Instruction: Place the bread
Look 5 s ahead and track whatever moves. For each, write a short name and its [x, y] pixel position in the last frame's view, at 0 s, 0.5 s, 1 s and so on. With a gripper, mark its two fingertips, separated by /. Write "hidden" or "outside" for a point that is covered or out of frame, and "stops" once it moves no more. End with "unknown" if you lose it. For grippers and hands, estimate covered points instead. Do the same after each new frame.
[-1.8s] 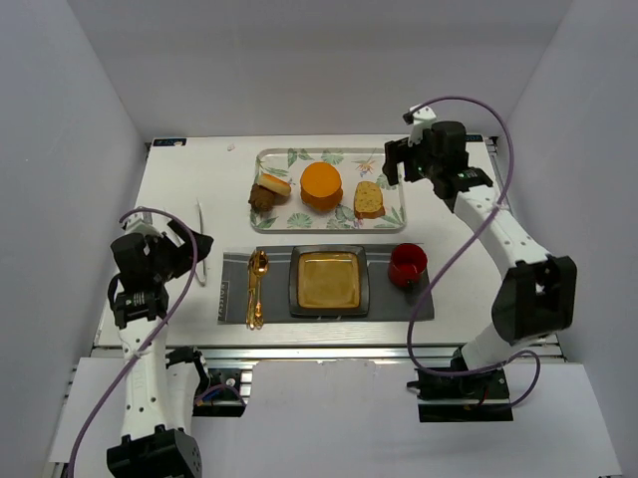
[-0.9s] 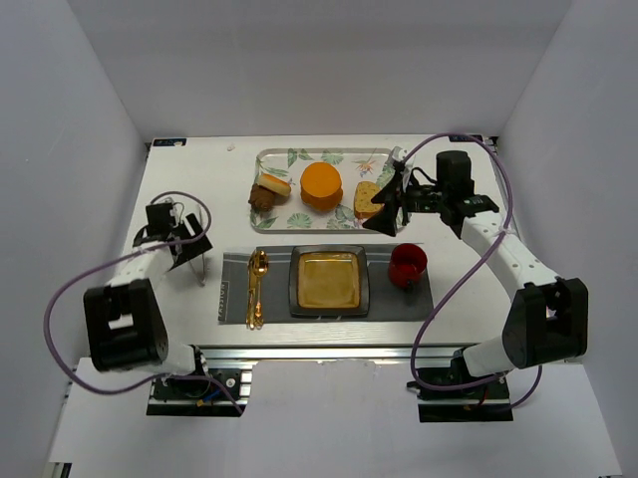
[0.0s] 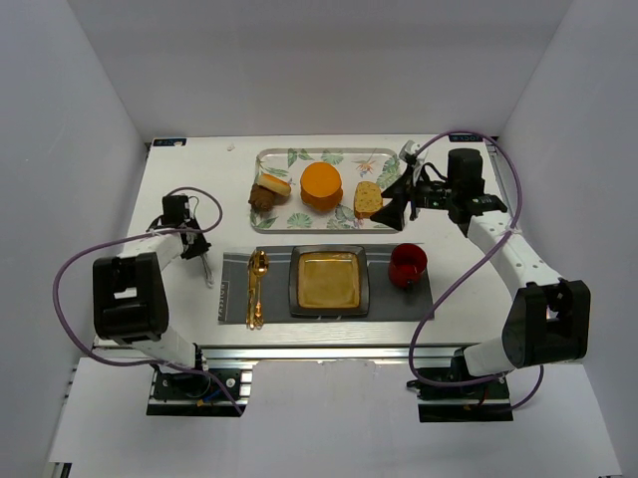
metal tongs: [201, 248] [223, 233] [241, 220] [239, 220] [242, 220] [244, 226] [255, 255] [267, 287] [263, 263] [254, 224] [255, 201]
brown croissant: [262, 197] [262, 197] [262, 197] [263, 197] [266, 194] [269, 196] [289, 230] [311, 268] stops
golden bagel: [274, 184] [274, 184] [274, 184] [274, 184] [276, 182] [292, 176] stops
robot's left gripper: [201, 251]/[203, 250] [227, 227]/[237, 221] [235, 233]/[245, 224] [235, 233]/[245, 223] [241, 230]/[248, 222] [243, 236]/[248, 230] [258, 281]/[262, 277] [263, 302]/[272, 294] [256, 278]/[268, 270] [242, 230]/[251, 219] [255, 209]/[260, 197]

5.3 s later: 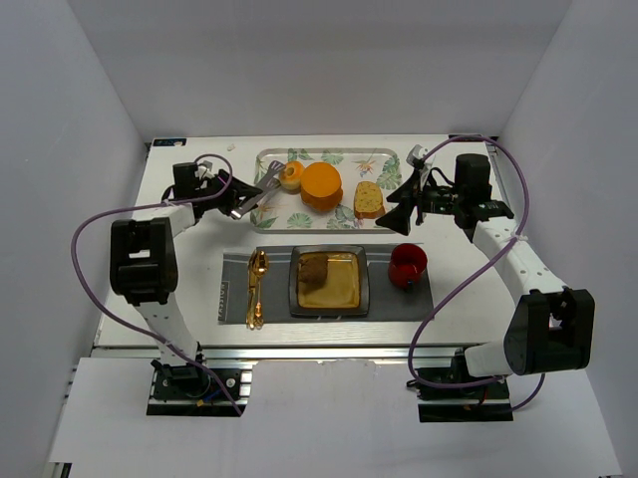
metal tongs: [258, 191] [264, 193] [265, 193] [273, 205] [288, 235] [300, 272] [304, 269] [297, 251] [251, 228] [198, 247] [198, 251]
golden bagel: [291, 176] [292, 175] [291, 169] [307, 176] [331, 208] [343, 263] [344, 270] stops
robot's left gripper: [258, 204]/[262, 192] [267, 203]/[270, 194] [270, 204]/[272, 199] [260, 203]/[263, 199] [298, 257]/[303, 256] [297, 279]/[302, 278] [296, 276]/[308, 276] [296, 261]/[308, 261] [236, 227]/[240, 226] [199, 252]/[203, 252] [191, 263]/[210, 263]
robot's right gripper: [375, 220]/[386, 199] [375, 220]/[386, 199] [376, 218]/[386, 197] [376, 218]/[387, 196] [379, 216]/[391, 195] [382, 216]/[396, 194] [383, 216]/[396, 194] [383, 216]/[396, 194] [382, 218]/[395, 196] [383, 229]/[393, 206] [386, 236]/[397, 213]

